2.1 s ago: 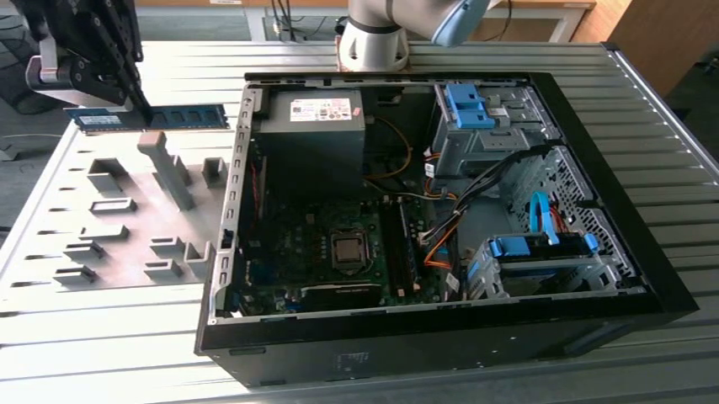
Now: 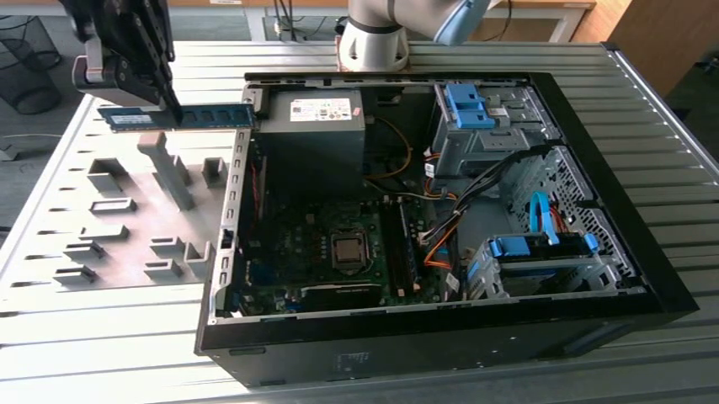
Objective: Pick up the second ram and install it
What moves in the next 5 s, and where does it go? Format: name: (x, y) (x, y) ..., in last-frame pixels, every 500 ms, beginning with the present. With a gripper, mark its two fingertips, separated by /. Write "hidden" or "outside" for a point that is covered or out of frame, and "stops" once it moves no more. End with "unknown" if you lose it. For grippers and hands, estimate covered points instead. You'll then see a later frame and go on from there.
blue RAM stick: (179, 117) (183, 117) (189, 117) (194, 117) (209, 117) (223, 117) (239, 117) (258, 117) (273, 117) (295, 117) (320, 118)
gripper: (173, 132)/(172, 135) (179, 132)/(178, 135) (185, 132)/(184, 135) (191, 132)/(190, 135) (200, 131)/(200, 135) (216, 131)/(216, 134) (237, 131)/(237, 134) (252, 131)/(252, 134) (267, 131)/(266, 134) (288, 131)/(288, 134) (312, 131)/(312, 134)

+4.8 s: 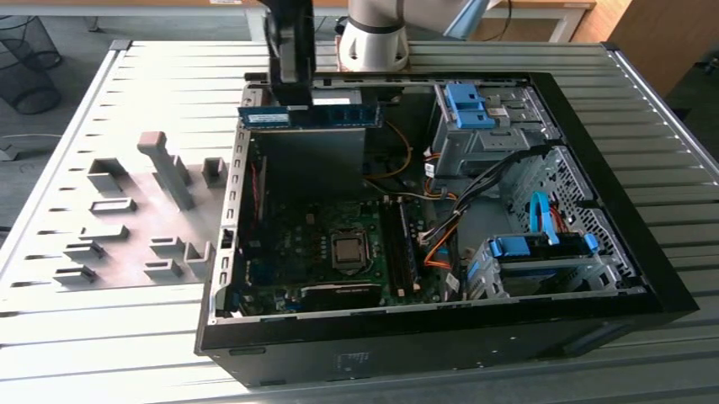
blue RAM stick: (310, 118) (334, 118) (358, 118) (381, 119) (401, 120) (416, 120) stops
gripper: (302, 131)/(302, 134) (326, 131)/(326, 134) (349, 131)/(349, 134) (372, 132)/(372, 135) (394, 132)/(394, 135) (403, 132)/(403, 135) stops

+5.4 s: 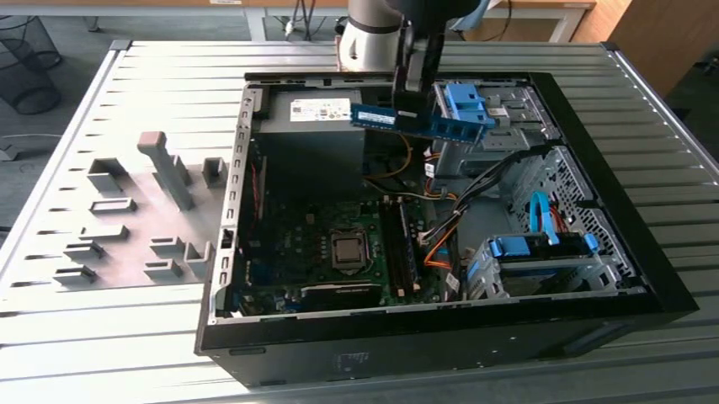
blue RAM stick: (417, 123) (417, 125) (417, 126) (416, 128) (416, 130) (416, 132) (416, 134) (415, 136) (414, 138) stops

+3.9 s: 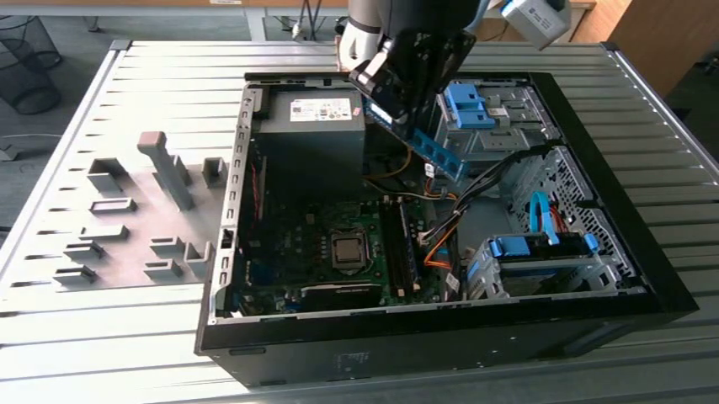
blue RAM stick: (415, 138) (414, 140) (413, 142) (412, 143) (411, 145) (410, 147) (409, 148) (407, 150) (405, 152) stops

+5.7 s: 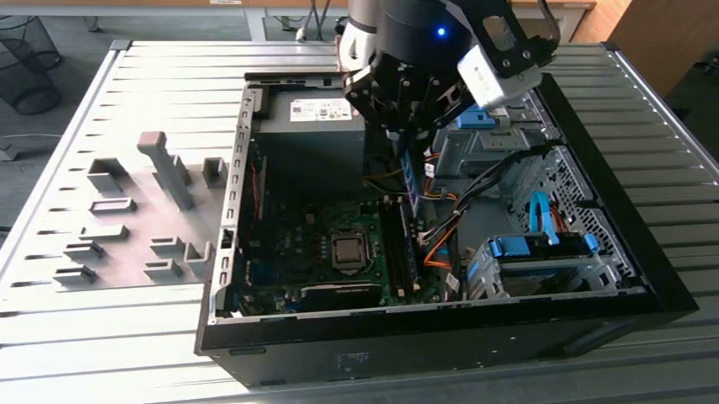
blue RAM stick: (408, 165) (408, 171) (407, 178) (407, 184) (406, 187) (406, 190) stops
gripper: (404, 162)/(400, 162) (404, 167)/(400, 167) (404, 172)/(400, 172) (404, 177)/(400, 177) (403, 180)/(399, 181) stops

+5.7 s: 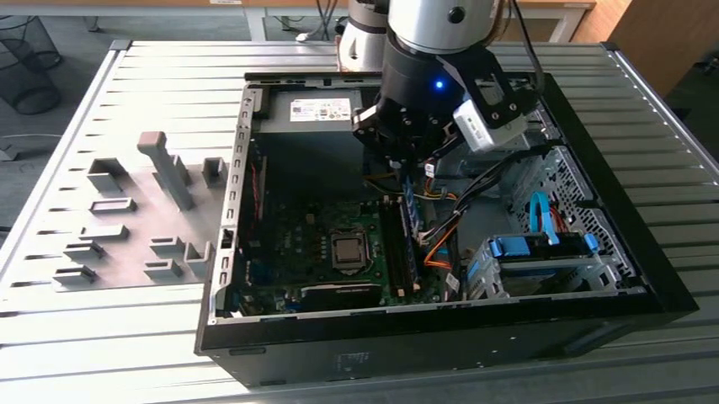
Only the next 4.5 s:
blue RAM stick: (409, 194) (409, 199) (409, 204) (408, 208) (408, 210) (408, 210) (408, 210) (407, 211) (406, 214) (406, 220)
gripper: (405, 186)/(402, 186) (405, 190)/(402, 191) (406, 195)/(402, 195) (405, 198)/(401, 198) (404, 198)/(401, 198) (404, 198)/(401, 198) (404, 198)/(401, 199) (402, 199)/(399, 199) (402, 203)/(398, 203) (401, 208)/(398, 208)

